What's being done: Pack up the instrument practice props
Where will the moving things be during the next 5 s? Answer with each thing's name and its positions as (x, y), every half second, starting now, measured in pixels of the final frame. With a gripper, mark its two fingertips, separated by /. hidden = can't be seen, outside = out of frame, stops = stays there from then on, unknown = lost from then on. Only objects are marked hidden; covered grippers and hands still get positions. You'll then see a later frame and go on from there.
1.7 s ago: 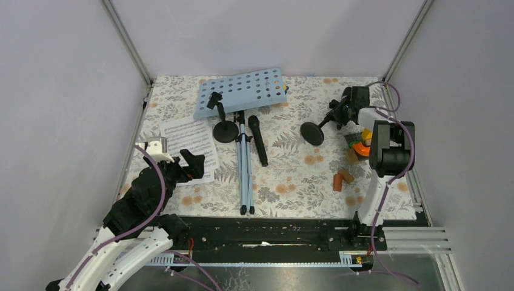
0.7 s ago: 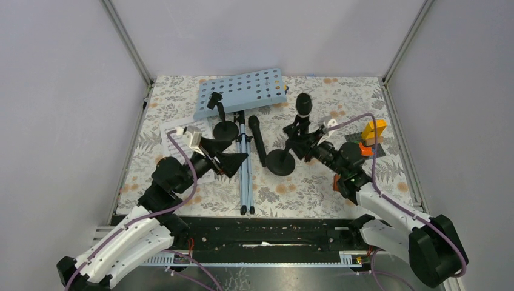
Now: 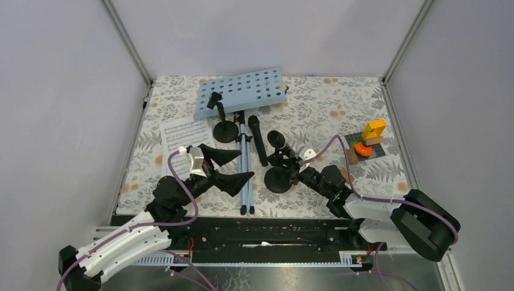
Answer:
black microphone with white ring: (280, 144) (280, 144) (280, 144) (280, 144) (280, 144) (279, 144) (279, 144) (283, 140) (301, 111) (299, 90) (299, 113)
robot's left gripper: (242, 152)/(254, 171) (238, 152)/(252, 168) (245, 149)/(260, 166) (255, 154)/(267, 177) (256, 152)/(270, 174) (258, 151)/(273, 171) (265, 145)/(280, 164) (279, 155)/(283, 160) (273, 146)/(288, 163) (246, 130)/(266, 143) (201, 149)/(224, 155)
robot's right gripper: (275, 164)/(279, 160) (277, 169)/(286, 158) (291, 168)/(305, 153) (278, 151)/(293, 132) (271, 148)/(280, 132) (269, 145)/(275, 133) (269, 146)/(274, 134) (270, 144)/(276, 132) (291, 106)/(303, 94) (286, 80)/(300, 74) (293, 104)/(303, 102)

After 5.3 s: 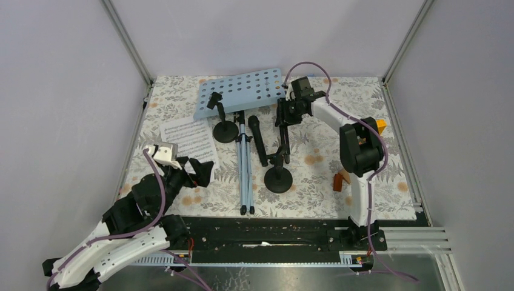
black round-base microphone stand: (278, 173) (278, 173) (278, 173) (278, 173) (278, 173) (278, 173) (287, 164) (296, 155) (293, 135) (281, 125) (277, 122)
black microphone with white ring: (284, 132) (277, 125) (264, 133) stops
robot's left gripper: (189, 157)/(213, 161) (190, 158)/(214, 162) (192, 158)/(216, 163) (192, 158)/(217, 163) (192, 158)/(217, 163) (196, 159)/(220, 164) (200, 155)/(224, 160) (200, 156)/(224, 161) (202, 156)/(226, 162) stops
robot's right gripper: (276, 125)/(285, 125) (270, 123)/(277, 123) (258, 128)/(271, 126) (274, 121)/(291, 120) (298, 161)/(314, 153) (277, 176)/(289, 157) (273, 160)/(277, 155) (288, 150)/(293, 146) (290, 119)/(295, 116) (273, 111)/(278, 108) (275, 123)/(293, 115)

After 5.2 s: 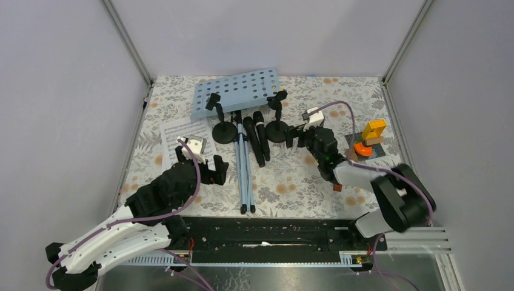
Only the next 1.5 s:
robot's left gripper: (204, 157)/(228, 163) (199, 156)/(224, 160) (189, 156)/(214, 157) (186, 155)/(211, 156)
robot's right gripper: (285, 130)/(305, 124) (313, 149)/(336, 151) (334, 159)/(357, 158) (337, 160)/(361, 159)

